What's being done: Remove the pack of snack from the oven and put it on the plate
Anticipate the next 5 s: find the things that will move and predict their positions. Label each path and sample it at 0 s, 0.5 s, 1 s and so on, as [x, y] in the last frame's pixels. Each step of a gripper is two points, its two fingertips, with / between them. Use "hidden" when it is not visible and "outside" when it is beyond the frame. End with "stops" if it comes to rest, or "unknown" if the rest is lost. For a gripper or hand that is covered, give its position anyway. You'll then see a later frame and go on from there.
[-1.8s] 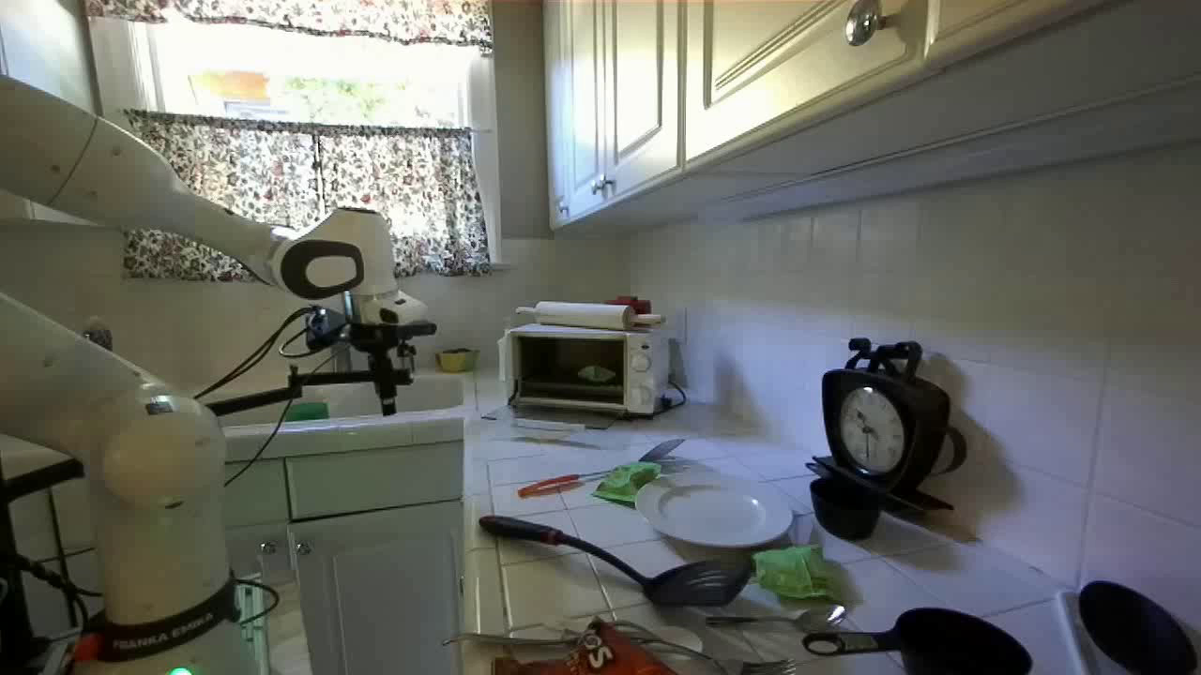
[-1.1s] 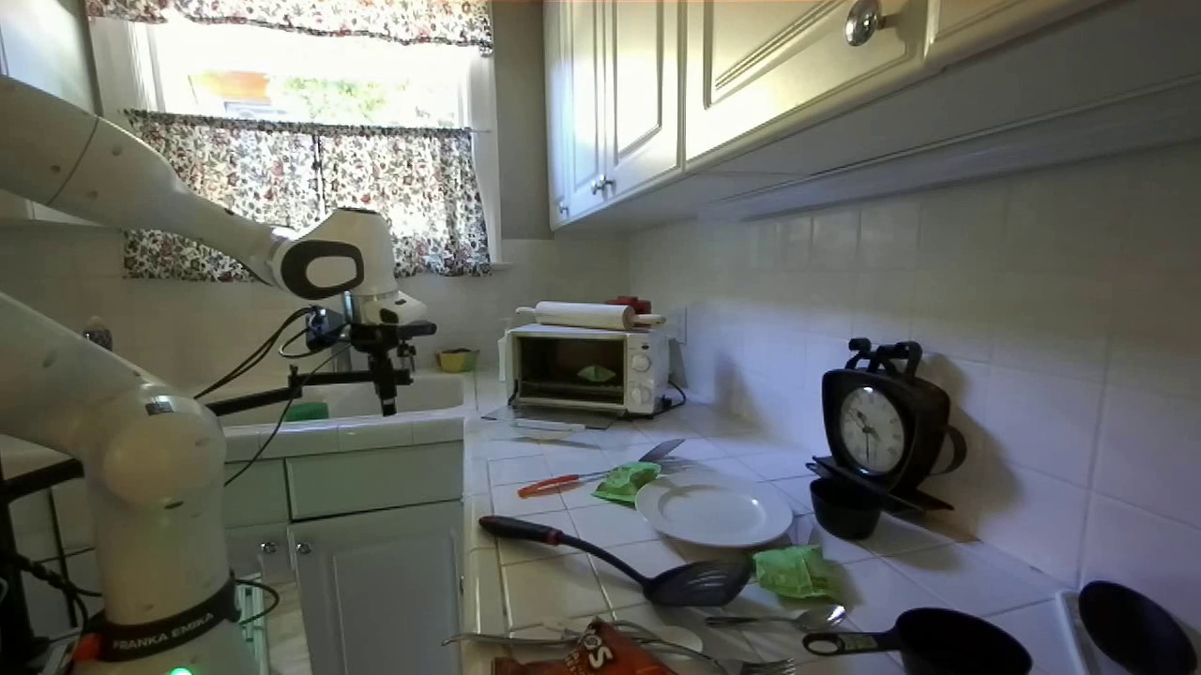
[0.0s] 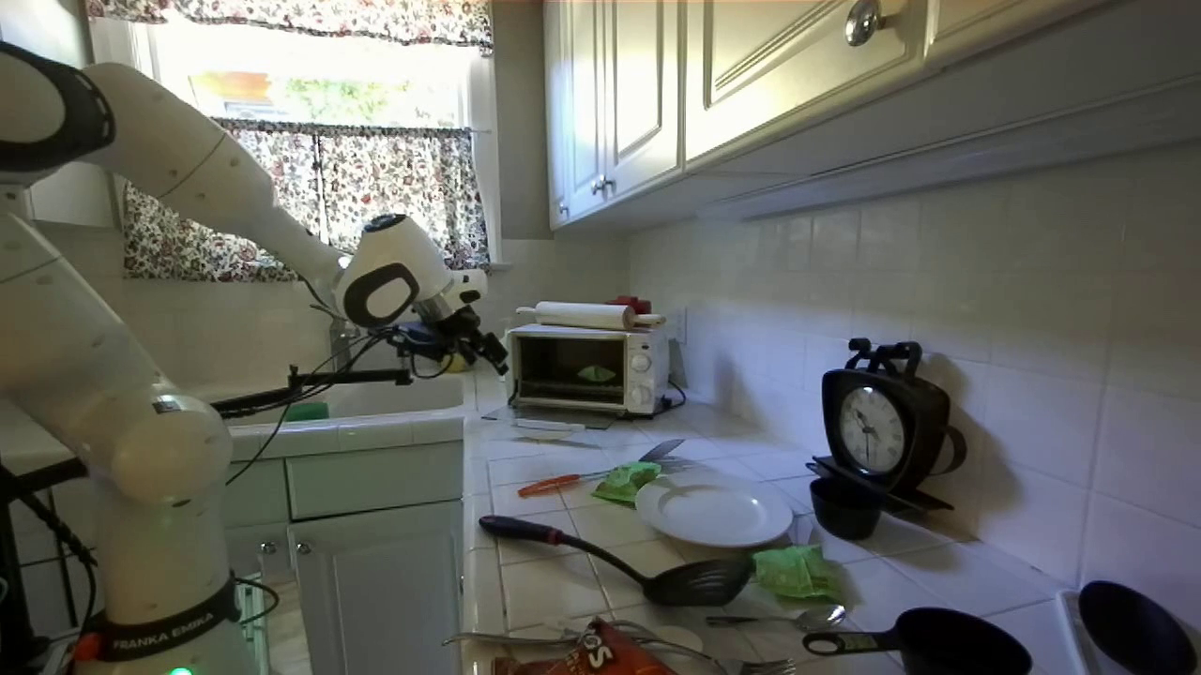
gripper: [502, 372]/[473, 363] [532, 366]/[501, 362] [566, 363]/[535, 364] [569, 362]/[538, 364] [576, 361]/[545, 365] [596, 365]/[565, 370] [606, 361]/[577, 367] [603, 362]/[588, 365] [596, 362]/[596, 362] stops

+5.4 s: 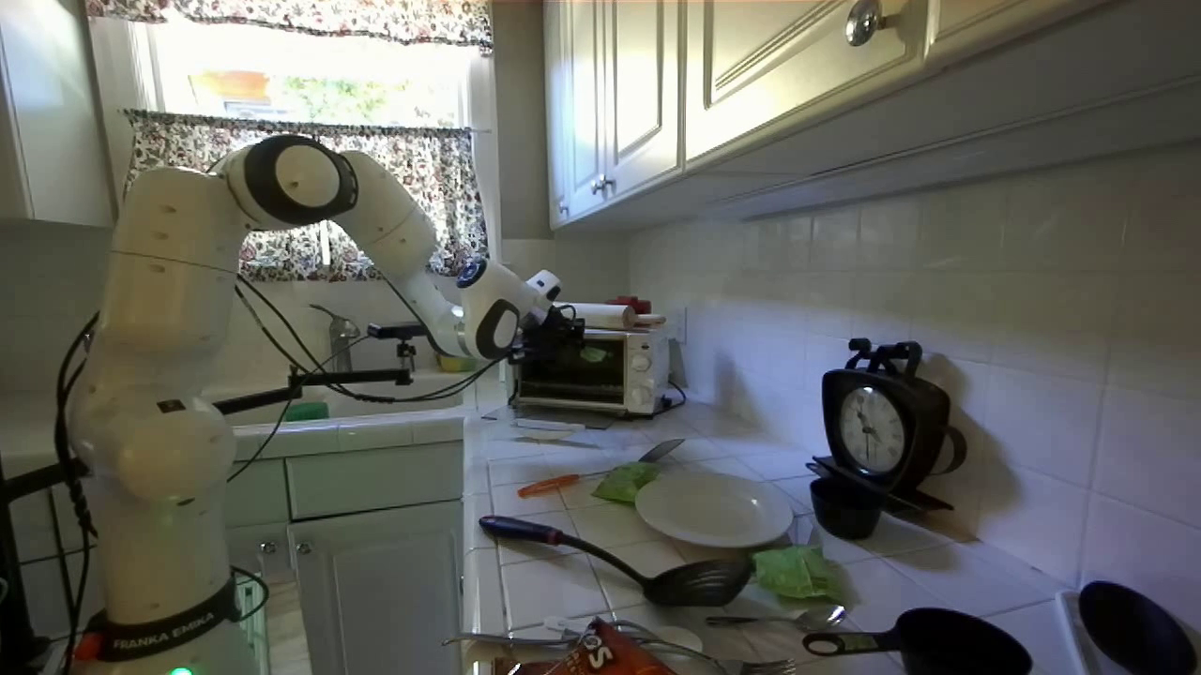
green snack pack: [591, 354] [580, 362] [570, 370] [567, 382] [594, 411] [622, 435] [654, 444] [672, 467] [700, 499] [716, 502] [719, 502]
gripper: [580, 345]/[579, 345] [568, 330]/[567, 330] [545, 333]/[545, 333] [555, 365]/[554, 365] [591, 377]/[591, 377] [606, 412]/[606, 412] [634, 412]/[634, 412] [650, 441]/[649, 441] [675, 471]/[675, 471] [695, 432]/[685, 431] [662, 376]/[633, 381]

